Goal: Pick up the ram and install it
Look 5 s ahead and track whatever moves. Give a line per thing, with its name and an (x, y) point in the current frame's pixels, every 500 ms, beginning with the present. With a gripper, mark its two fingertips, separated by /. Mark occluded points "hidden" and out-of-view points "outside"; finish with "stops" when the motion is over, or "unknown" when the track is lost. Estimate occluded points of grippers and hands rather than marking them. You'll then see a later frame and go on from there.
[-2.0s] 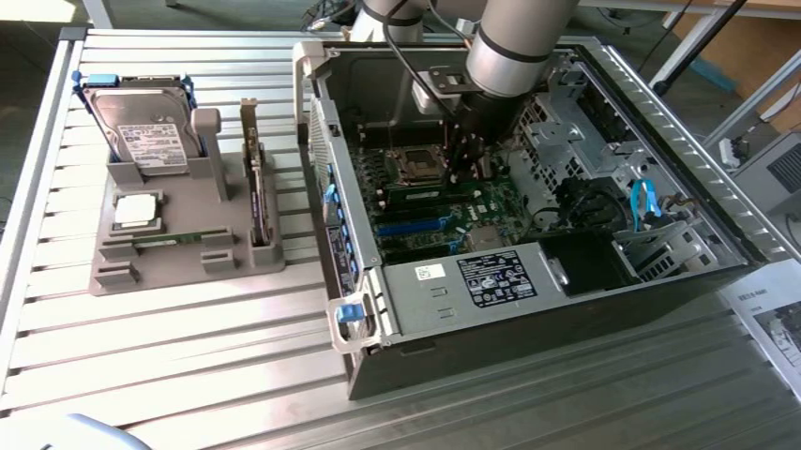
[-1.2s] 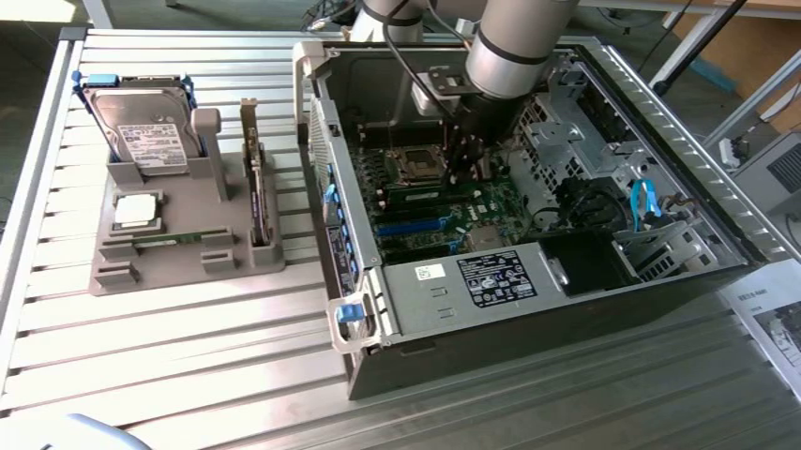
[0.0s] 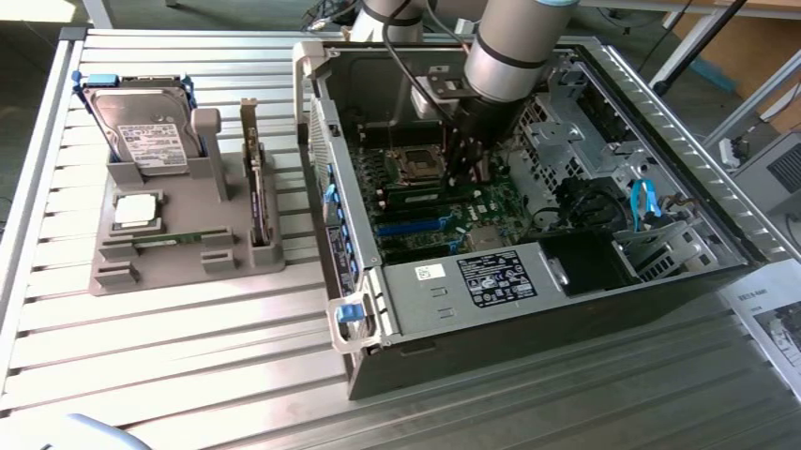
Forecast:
black robot gripper: (447, 191)/(446, 188) (447, 192)/(446, 188) (447, 193)/(446, 189) (447, 193)/(446, 189) (447, 193)/(446, 189) (447, 192)/(446, 188) (448, 190)/(447, 186) (450, 185)/(449, 181) (453, 179)/(451, 175) (455, 174)/(454, 170) (457, 168)/(456, 164)

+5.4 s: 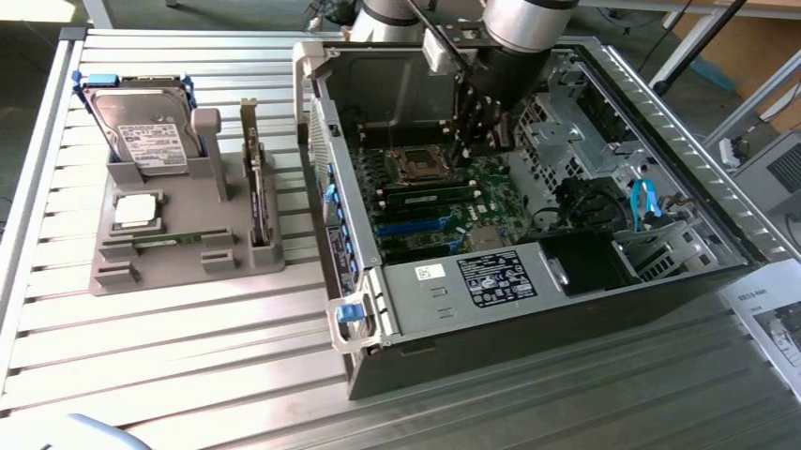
black robot gripper: (459, 164)/(458, 160) (462, 158)/(460, 155) (464, 152)/(463, 149) (466, 146)/(465, 143) (469, 141)/(468, 137) (472, 136)/(470, 132) (474, 131)/(473, 127) stops

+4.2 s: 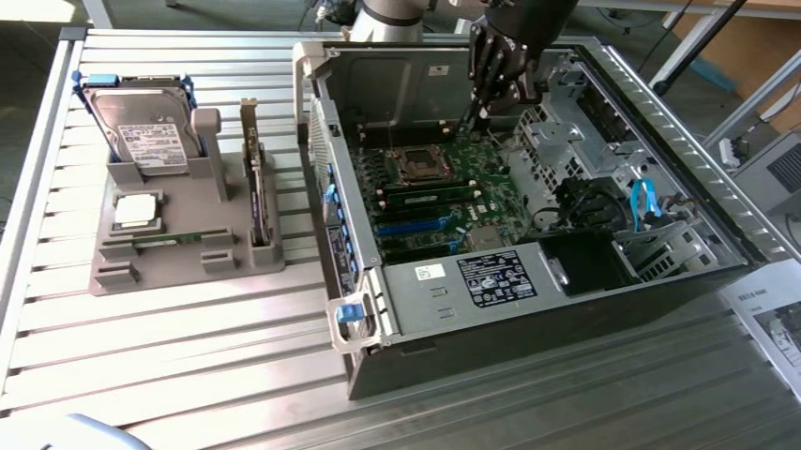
black robot gripper: (476, 126)/(474, 122) (476, 126)/(474, 122) (476, 126)/(474, 122) (476, 125)/(474, 122) (476, 125)/(474, 121) (476, 125)/(474, 121) (481, 125)/(479, 121) (487, 125)/(486, 121) (494, 125)/(493, 121) (501, 125)/(499, 121) (505, 125)/(503, 121)

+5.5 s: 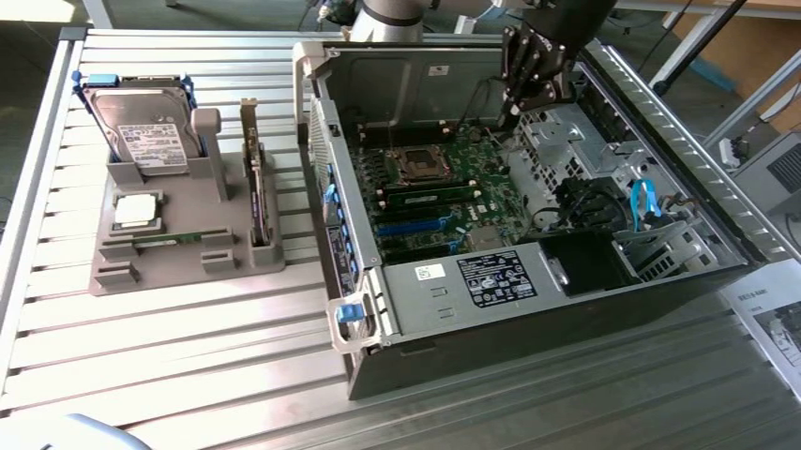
black robot gripper: (506, 125)/(504, 121) (504, 127)/(503, 124) (502, 131)/(501, 128) (500, 137)/(498, 133) (497, 143)/(496, 139) (494, 148)/(493, 144) (491, 153)/(490, 149) (489, 158)/(488, 154) (487, 162)/(486, 159) (485, 166)/(484, 162) (483, 169)/(482, 165)

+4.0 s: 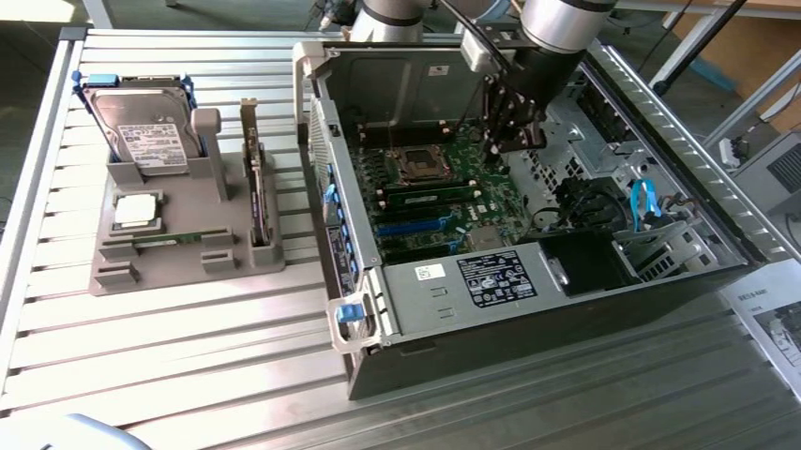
black robot gripper: (487, 162)/(486, 159) (485, 166)/(484, 162) (483, 169)/(482, 165) (482, 172)/(480, 168) (480, 175)/(479, 171) (480, 176)/(479, 172) (483, 175)/(482, 171) (482, 177)/(481, 173) stops

